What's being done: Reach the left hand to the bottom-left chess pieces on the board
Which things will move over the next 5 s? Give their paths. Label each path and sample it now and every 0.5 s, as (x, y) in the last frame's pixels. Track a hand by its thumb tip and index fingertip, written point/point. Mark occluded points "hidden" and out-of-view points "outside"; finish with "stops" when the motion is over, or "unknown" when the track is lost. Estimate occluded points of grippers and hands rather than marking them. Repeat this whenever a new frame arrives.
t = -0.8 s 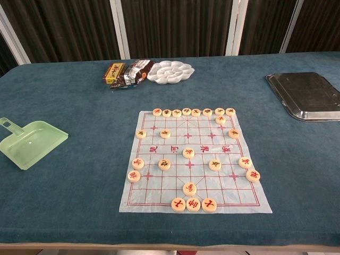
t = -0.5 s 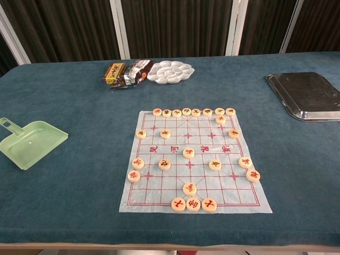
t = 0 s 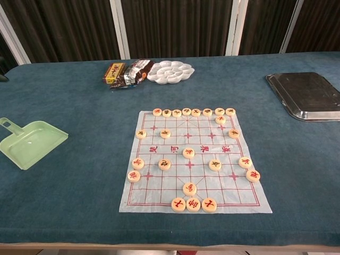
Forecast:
round wooden chess piece with red character: (134, 176) (134, 176) (134, 176) (134, 176) (134, 176) (134, 176) (134, 176) (135, 177) (135, 178) (136, 176) (143, 188)
left robot hand: outside (61, 173)/(79, 146) (80, 174)/(95, 148) (104, 177)/(115, 152) (116, 182)/(125, 159) (122, 186)/(128, 166) (126, 185)/(131, 167) (131, 185)/(134, 170) (133, 185)/(135, 171) (134, 183)/(135, 168) (141, 196)/(143, 180)

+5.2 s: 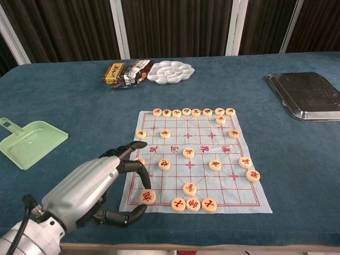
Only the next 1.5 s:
round wooden chess piece with red character: (148, 197) (157, 204) (163, 205) (163, 200)
left robot hand: (146, 206)/(148, 189) (155, 212)/(157, 195) (160, 214)/(164, 194) (158, 212)/(167, 175)

